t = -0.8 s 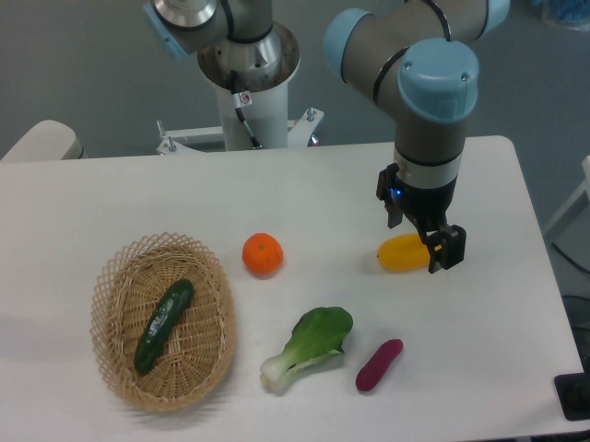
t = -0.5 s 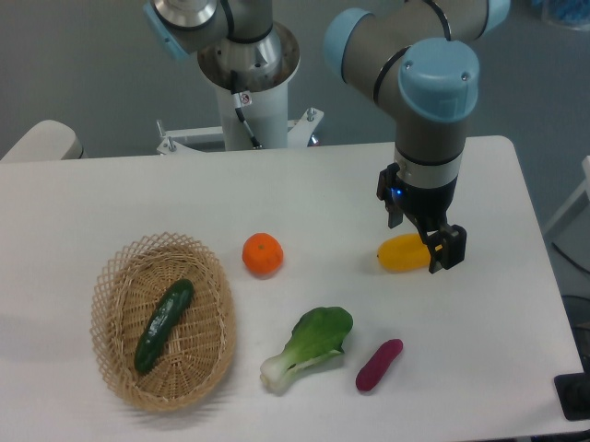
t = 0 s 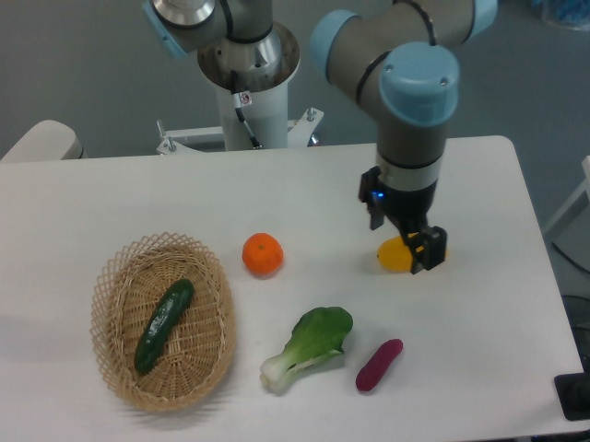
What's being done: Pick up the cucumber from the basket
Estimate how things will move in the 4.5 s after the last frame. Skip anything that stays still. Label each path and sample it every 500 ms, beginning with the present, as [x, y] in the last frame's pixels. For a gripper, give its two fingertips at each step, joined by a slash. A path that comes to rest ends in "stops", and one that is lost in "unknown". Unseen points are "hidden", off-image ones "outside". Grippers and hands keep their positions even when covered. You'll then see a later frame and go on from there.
green cucumber: [163, 326] [163, 326] [163, 326] [163, 326] [163, 326] [163, 326] [163, 328] [163, 336] [212, 331] [296, 304]
gripper: [422, 268]/[383, 227] [345, 274]/[297, 244] [260, 277]/[208, 262] [210, 296]/[162, 279] [195, 304]/[150, 285] [194, 313]/[150, 293] [179, 311]/[163, 305] [174, 317]/[166, 313] [212, 315]/[204, 311] [317, 291]/[308, 285]

